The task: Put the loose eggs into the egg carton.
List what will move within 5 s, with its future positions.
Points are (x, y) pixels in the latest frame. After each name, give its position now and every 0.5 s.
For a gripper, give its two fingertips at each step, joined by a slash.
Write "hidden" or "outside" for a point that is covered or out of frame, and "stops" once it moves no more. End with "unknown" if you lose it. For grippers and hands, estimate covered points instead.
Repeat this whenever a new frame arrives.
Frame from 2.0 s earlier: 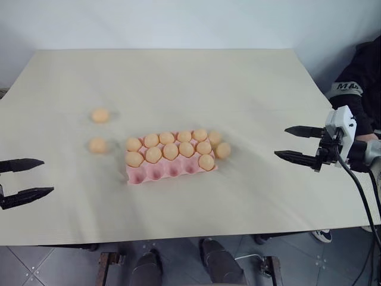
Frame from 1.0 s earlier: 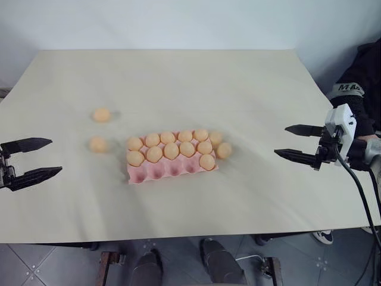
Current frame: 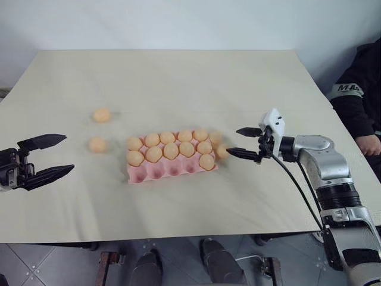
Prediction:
beige egg: (223, 151) (222, 150) (222, 147) (212, 147) (196, 148) (191, 154) (192, 159) (192, 164) (193, 164) (190, 163) (188, 164)
left gripper: (67, 137)/(75, 166) (64, 141)/(72, 171) (63, 143)/(71, 173) (64, 142)/(72, 173) (65, 141)/(74, 172) (66, 139)/(75, 171) (67, 138)/(76, 169) (68, 138)/(78, 168) (71, 135)/(82, 164) (71, 136)/(82, 166) (68, 138)/(79, 169)
right gripper: (236, 132)/(226, 150) (225, 134)/(216, 153) (224, 139)/(215, 153) (215, 141)/(205, 154) (199, 142)/(188, 156) (204, 140)/(193, 157) (225, 131)/(215, 153) (247, 123)/(237, 149) (283, 122)/(272, 147) (251, 120)/(239, 138) (221, 120)/(210, 133)

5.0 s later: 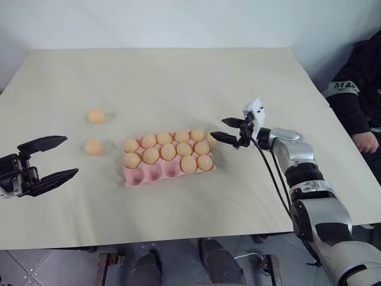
beige egg: (210, 140) (212, 133) (220, 132) (202, 140) (183, 148) (166, 160) (168, 163) (170, 166) (172, 167) stops
left gripper: (68, 138)/(79, 169) (69, 137)/(82, 168) (68, 135)/(82, 166) (66, 138)/(78, 169) (63, 141)/(75, 172) (61, 144)/(73, 176) (54, 144)/(70, 174) (47, 145)/(67, 172) (32, 152)/(59, 175) (44, 147)/(73, 162) (65, 144)/(93, 153)
right gripper: (221, 120)/(210, 133) (218, 126)/(205, 139) (217, 122)/(204, 135) (201, 131)/(186, 146) (184, 140)/(169, 156) (167, 150)/(154, 169) (193, 139)/(183, 161) (219, 128)/(213, 153) (255, 127)/(250, 151) (272, 127)/(267, 152) (284, 127)/(279, 152)

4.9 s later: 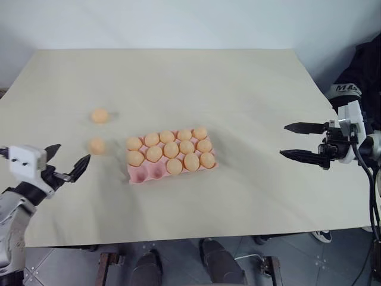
beige egg: (192, 161) (195, 161) (195, 161) (195, 161) (195, 161) (195, 161) (195, 160) (194, 160) (196, 161) (197, 163) (200, 165)
beige egg: (174, 166) (177, 166) (178, 166) (178, 166) (178, 165) (177, 165) (177, 164) (177, 165) (178, 165) (180, 167) (182, 169)
beige egg: (97, 146) (102, 144) (102, 144) (107, 139) (136, 152) (150, 164) (158, 167) (159, 167) (160, 168) (161, 170) (163, 171)
beige egg: (100, 116) (104, 114) (105, 114) (105, 114) (105, 114) (105, 114) (105, 115) (106, 115) stops
left gripper: (61, 145)/(90, 154) (77, 141)/(103, 147) (95, 136)/(117, 143) (104, 131)/(124, 140) (137, 144)/(152, 159) (157, 151)/(162, 171) (149, 142)/(156, 167) (85, 122)/(109, 141) (32, 145)/(69, 149) (51, 129)/(82, 132) (76, 112)/(101, 117)
right gripper: (284, 127)/(279, 151) (283, 130)/(279, 155) (283, 129)/(279, 153) (283, 129)/(279, 154) (283, 132)/(279, 157) (288, 137)/(281, 162) (287, 134)/(281, 159) (283, 132)/(278, 156) (279, 129)/(275, 153) (279, 131)/(277, 157) (282, 135)/(278, 162)

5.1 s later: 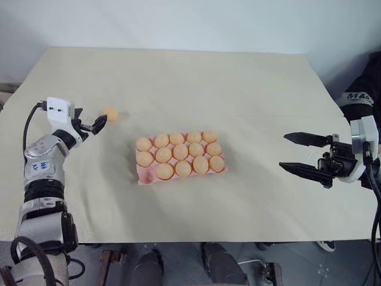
beige egg: (201, 165) (205, 165) (206, 165) (207, 165) (208, 165) (208, 165) (208, 165) (207, 166) (208, 164) (204, 164) (204, 164)
beige egg: (183, 169) (188, 169) (189, 169) (190, 168) (190, 168) (190, 168) (190, 168) (190, 169) (191, 166) (186, 167) (186, 167)
beige egg: (164, 171) (169, 170) (170, 170) (172, 170) (172, 170) (172, 170) (172, 170) (171, 170) (173, 167) (168, 170) (168, 170)
beige egg: (110, 114) (118, 113) (119, 113) (121, 112) (121, 112) (120, 111) (121, 111) (150, 98) (157, 159) (152, 165) (151, 172)
left gripper: (83, 108)/(107, 114) (95, 111)/(118, 117) (104, 108)/(126, 112) (110, 110)/(131, 111) (113, 113)/(133, 113) (111, 110)/(124, 108) (116, 109)/(121, 108) (143, 94)/(150, 97) (152, 153)/(155, 160) (148, 157)/(151, 165) (144, 160)/(147, 175)
right gripper: (283, 136)/(279, 163) (283, 138)/(278, 164) (284, 139)/(280, 166) (286, 139)/(283, 166) (289, 140)/(284, 167) (292, 138)/(286, 166) (292, 139)/(286, 166) (292, 138)/(286, 164) (296, 141)/(289, 169) (293, 142)/(286, 169) (294, 140)/(286, 167)

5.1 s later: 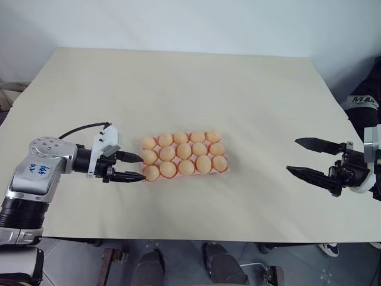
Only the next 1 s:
left gripper: (143, 160)/(146, 178) (118, 155)/(123, 179) (87, 153)/(94, 179)

